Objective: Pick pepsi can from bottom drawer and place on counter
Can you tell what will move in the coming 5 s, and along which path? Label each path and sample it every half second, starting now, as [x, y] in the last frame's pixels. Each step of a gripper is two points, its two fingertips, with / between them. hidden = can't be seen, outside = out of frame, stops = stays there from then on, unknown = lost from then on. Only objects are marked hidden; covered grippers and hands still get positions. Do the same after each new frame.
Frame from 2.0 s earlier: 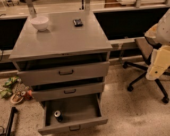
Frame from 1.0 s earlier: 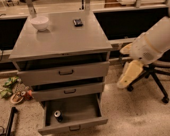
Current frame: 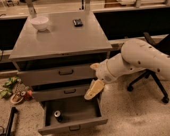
robot gripper: [86, 98]/[90, 66] [83, 100]/[89, 69] [80, 100]/[86, 74] [77, 102]/[84, 79] [76, 105]/[83, 83] [72, 110]/[79, 89] [67, 114]/[75, 95] [67, 115]/[76, 97] [65, 117]/[73, 99] [62, 118]/[70, 101] [58, 118]/[66, 102]

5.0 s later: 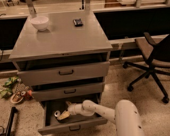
blue pepsi can: [58, 116] [58, 116] [58, 116] [59, 116] [59, 117] [65, 112] [71, 108] [77, 105] [79, 105] [80, 102] [80, 97]
robot gripper: [58, 118]/[66, 102] [57, 120]/[64, 103] [55, 121]/[63, 105] [55, 121]/[61, 107] [56, 119]/[59, 110] [61, 114]/[65, 106] [67, 109]/[73, 102] [73, 106]/[79, 98] [75, 106]/[80, 98] [76, 104]/[81, 95] [75, 99]/[80, 90]

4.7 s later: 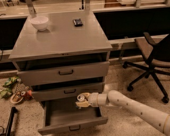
blue pepsi can: [80, 101] [79, 95] [79, 88] [77, 85] [78, 81] [79, 74] [80, 67] [78, 56] [76, 39] [71, 35] [70, 32]
robot gripper: [76, 103]/[81, 94] [75, 97]/[80, 87] [74, 90]/[79, 80] [72, 88]/[77, 77] [73, 85]/[78, 72] [73, 78]/[78, 64] [73, 71]/[78, 56] [72, 61]/[76, 47] [70, 45]/[74, 30] [67, 39]/[70, 25] [66, 34]/[69, 22]

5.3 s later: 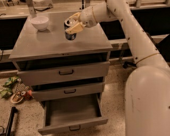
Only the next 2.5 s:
blue pepsi can: [70, 29] [71, 32] [71, 35] stops
robot gripper: [66, 31]/[69, 18] [66, 33]/[69, 21] [66, 36]/[69, 24] [71, 35]/[74, 21] [75, 35]/[79, 18] [78, 35]/[82, 16]

